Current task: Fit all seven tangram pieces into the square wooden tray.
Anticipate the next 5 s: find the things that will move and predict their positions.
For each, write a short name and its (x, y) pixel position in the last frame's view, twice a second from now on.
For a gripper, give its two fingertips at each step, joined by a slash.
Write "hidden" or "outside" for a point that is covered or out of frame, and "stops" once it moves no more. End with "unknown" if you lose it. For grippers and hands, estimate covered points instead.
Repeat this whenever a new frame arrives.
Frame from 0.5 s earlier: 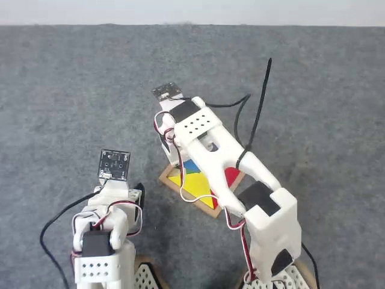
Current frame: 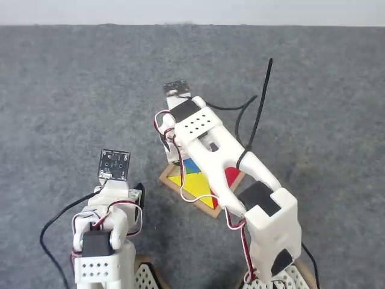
blue triangle piece: (191, 166) (187, 165) (183, 165) (179, 165) (176, 165) (172, 164) (171, 164) (171, 164) (171, 164) (169, 164) (165, 162)
square wooden tray: (206, 171) (206, 171) (206, 171) (205, 171) (203, 170) (198, 170) stops
yellow triangle piece: (196, 185) (196, 185) (196, 185) (195, 185) (192, 184) (185, 181) stops
red triangle piece: (221, 181) (221, 181) (221, 181) (221, 181) (218, 181) (211, 182) stops
right gripper: (183, 161)/(199, 159) (182, 166)/(191, 158) (182, 170)/(184, 158) (182, 174)/(177, 157) (181, 174)/(173, 157) (179, 170)/(171, 153) (182, 157)/(179, 143) (190, 151)/(195, 143) (183, 161)/(189, 154) (173, 169)/(179, 162) (172, 167)/(177, 160)

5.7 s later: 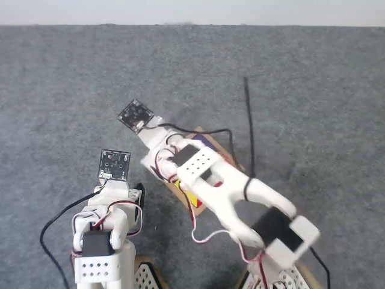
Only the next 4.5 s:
blue triangle piece: (164, 161) (166, 161) (170, 162) (173, 162) stops
right gripper: (159, 166)/(164, 160) (158, 163)/(163, 157) (162, 163)/(167, 157) (166, 164)/(171, 158) (162, 169)/(168, 163) (166, 171)/(171, 165) (177, 165)/(183, 159) (202, 164)/(208, 159) (258, 185)/(265, 183) (280, 196)/(288, 194)

